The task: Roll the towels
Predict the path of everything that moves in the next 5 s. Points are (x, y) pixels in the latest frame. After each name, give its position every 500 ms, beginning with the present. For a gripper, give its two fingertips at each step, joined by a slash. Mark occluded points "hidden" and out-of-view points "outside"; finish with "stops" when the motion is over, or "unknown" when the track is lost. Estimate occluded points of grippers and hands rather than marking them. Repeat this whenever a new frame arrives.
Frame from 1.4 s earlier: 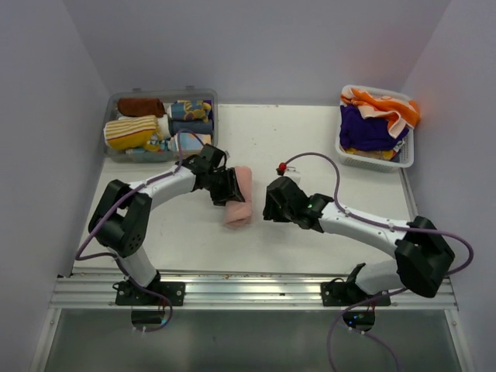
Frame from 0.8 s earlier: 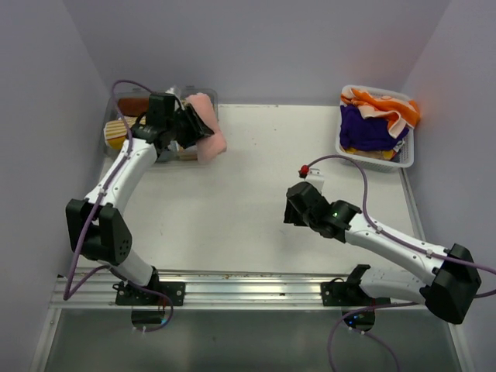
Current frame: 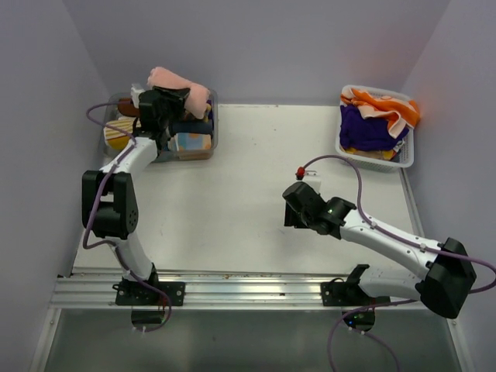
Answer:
rolled pink towel: (180, 91) (182, 103) (183, 114) (185, 125) stops
robot's left gripper: (187, 100)/(189, 91) (191, 104)/(191, 95) (197, 125)/(197, 115) (194, 132)/(193, 122) (195, 139)/(193, 123) (195, 140)/(193, 119) (194, 136)/(194, 113) (192, 131)/(198, 108) (203, 121)/(227, 110) (229, 172)/(255, 174) (227, 177)/(253, 180)
robot's right gripper: (288, 218)/(301, 218) (287, 220)/(300, 219) (286, 219)/(299, 218) (287, 219)/(301, 218) (288, 217)/(302, 217) (288, 217)/(302, 217) (288, 217)/(302, 217) (287, 217)/(304, 216) (302, 193)/(326, 194) (358, 132)/(380, 144) (373, 116)/(388, 130)

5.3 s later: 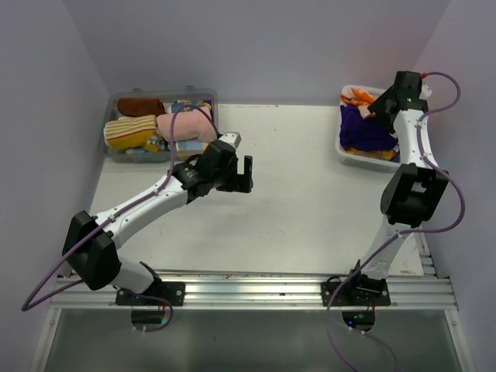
orange Doraemon towel: (382, 109) (377, 101) (359, 107) (330, 138) (297, 175) (284, 184) (284, 184) (283, 184) (280, 182) stops
robot's left gripper: (226, 181)/(252, 184) (225, 183)/(251, 186) (227, 178)/(252, 178) (185, 145)/(210, 138) (194, 157)/(219, 153) (275, 191)/(298, 202) (294, 175)/(312, 187) (287, 175)/(287, 175) (181, 146)/(208, 148) (246, 186)/(266, 192) (266, 210)/(285, 216)
robot's right gripper: (373, 113)/(385, 126) (379, 107)/(379, 107) (385, 43)/(385, 43) (276, 134)/(276, 134) (264, 184)/(281, 182) (331, 192)/(350, 201) (341, 198)/(360, 209) (342, 199)/(361, 210) (337, 195)/(354, 205) (320, 194)/(339, 201) (342, 201)/(360, 211)

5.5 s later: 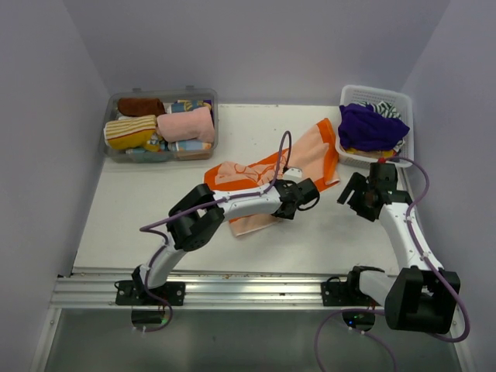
orange Doraemon towel: (277, 180) (277, 180) (276, 181) (276, 181) (276, 181) (275, 181) (271, 182) (271, 182) (271, 183) (271, 184) (265, 174)
robot's left gripper: (271, 209)/(283, 212) (269, 211)/(279, 213) (264, 214)/(277, 217) (270, 217)/(274, 218) (271, 210)/(271, 210) (230, 193)/(230, 193) (190, 187)/(190, 187) (193, 193)/(193, 193) (187, 218)/(202, 211) (198, 212)/(205, 208) (181, 175)/(181, 175)
robot's right gripper: (339, 201)/(357, 212) (338, 201)/(356, 212) (337, 201)/(355, 211) (336, 201)/(354, 211) (336, 201)/(354, 211) (335, 201)/(353, 212) (325, 191)/(342, 200) (322, 180)/(332, 184) (327, 182)/(327, 182) (329, 187)/(329, 187) (332, 181)/(332, 181)

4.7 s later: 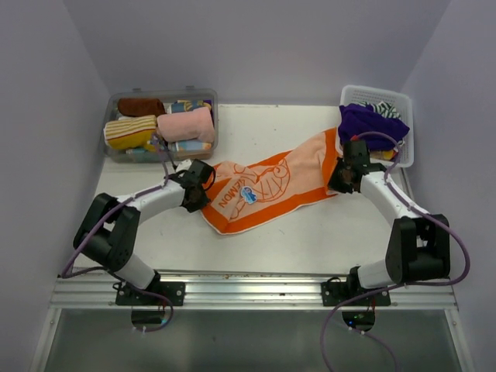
orange Doraemon towel: (271, 184) (260, 165) (255, 156) (259, 154) (257, 132) (257, 194) (255, 197) (252, 200) stops
robot's left gripper: (200, 206)/(200, 206) (165, 161)/(165, 161) (131, 108)/(131, 108) (151, 99)/(151, 99) (134, 104)/(134, 104) (158, 204)/(158, 204) (152, 199)/(152, 199) (138, 193)/(138, 193) stops
robot's right gripper: (330, 187)/(330, 187) (342, 169)/(342, 169) (392, 121)/(392, 121) (382, 116)/(382, 116) (389, 132)/(389, 132) (355, 210)/(370, 220) (336, 233)/(349, 245) (335, 240)/(346, 251) (333, 246)/(341, 255) (337, 242)/(337, 242) (335, 238)/(346, 249)

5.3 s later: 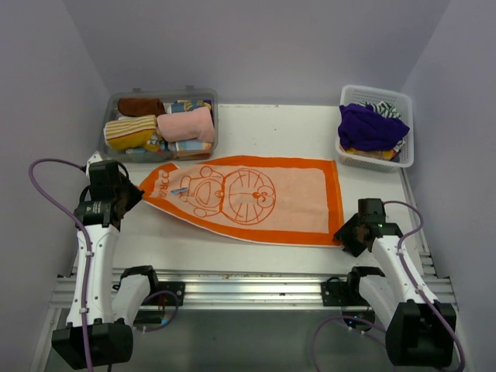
orange Doraemon towel: (249, 200) (250, 191) (248, 184) (246, 209) (254, 219) (254, 203) (255, 203) (256, 207) (256, 209) stops
robot's left gripper: (139, 193)/(139, 193) (139, 182)/(139, 182) (97, 121)/(97, 121) (82, 140)/(82, 140) (147, 172)/(147, 172) (154, 153)/(154, 153) (155, 179)/(155, 179) (155, 200)/(155, 200) (154, 216)/(154, 216) (155, 221)/(155, 221) (152, 216)/(152, 216)
robot's right gripper: (335, 240)/(343, 248) (350, 209)/(350, 209) (414, 150)/(414, 150) (432, 173)/(432, 173) (367, 180)/(367, 180) (357, 153)/(357, 153) (358, 193)/(358, 193) (360, 207)/(360, 207) (358, 214)/(358, 214) stops

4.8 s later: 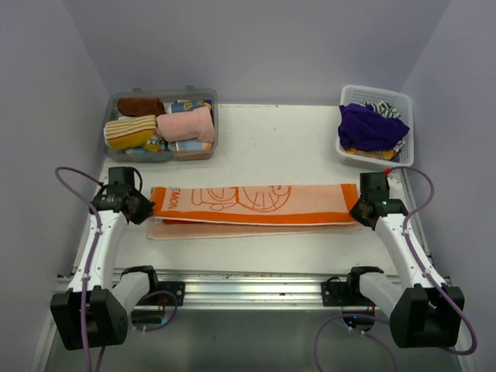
orange Doraemon towel: (255, 211) (255, 211) (255, 211) (255, 211) (255, 211) (253, 211) (252, 211) (243, 212) (238, 215) stops
robot's left gripper: (151, 213)/(151, 213) (151, 225)/(162, 214) (165, 184)/(173, 178) (164, 195)/(172, 190) (156, 174)/(165, 168) (159, 206)/(166, 199) (160, 193)/(168, 186) (160, 206)/(168, 199) (146, 199)/(155, 191) (166, 193)/(178, 186) (187, 197)/(201, 193)
robot's right gripper: (359, 217)/(359, 217) (354, 218)/(360, 222) (349, 199)/(355, 203) (351, 197)/(354, 199) (355, 193)/(359, 196) (350, 205)/(354, 209) (350, 200)/(356, 204) (338, 213)/(344, 217) (333, 204)/(348, 213) (337, 204)/(354, 215) (341, 218)/(341, 218)

